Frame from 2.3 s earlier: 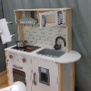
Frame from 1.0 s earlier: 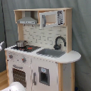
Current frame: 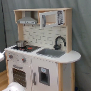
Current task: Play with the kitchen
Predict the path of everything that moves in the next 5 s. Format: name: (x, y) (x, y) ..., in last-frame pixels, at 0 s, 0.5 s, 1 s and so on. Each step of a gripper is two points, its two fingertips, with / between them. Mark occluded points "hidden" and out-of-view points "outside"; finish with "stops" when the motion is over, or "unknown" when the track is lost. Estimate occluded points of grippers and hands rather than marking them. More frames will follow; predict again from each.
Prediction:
gripper: outside/(5, 50) (0, 52)/(6, 55) (1, 56)/(6, 59) outside/(6, 58) (3, 57)/(9, 59) (6, 57)/(11, 59) (6, 56)/(11, 57) (8, 55)/(13, 57) (9, 55)/(14, 56) (11, 55)/(11, 55) (11, 55)/(11, 55)

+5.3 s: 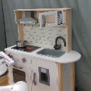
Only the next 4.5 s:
gripper: (11, 55)/(11, 55) (11, 55)/(11, 55) (11, 55)/(11, 55) (11, 55)/(11, 55) (11, 55)/(11, 55) (11, 55)/(11, 55) (9, 52)/(12, 59) (7, 52)/(10, 59) (5, 52)/(10, 59) (4, 53)/(8, 60)

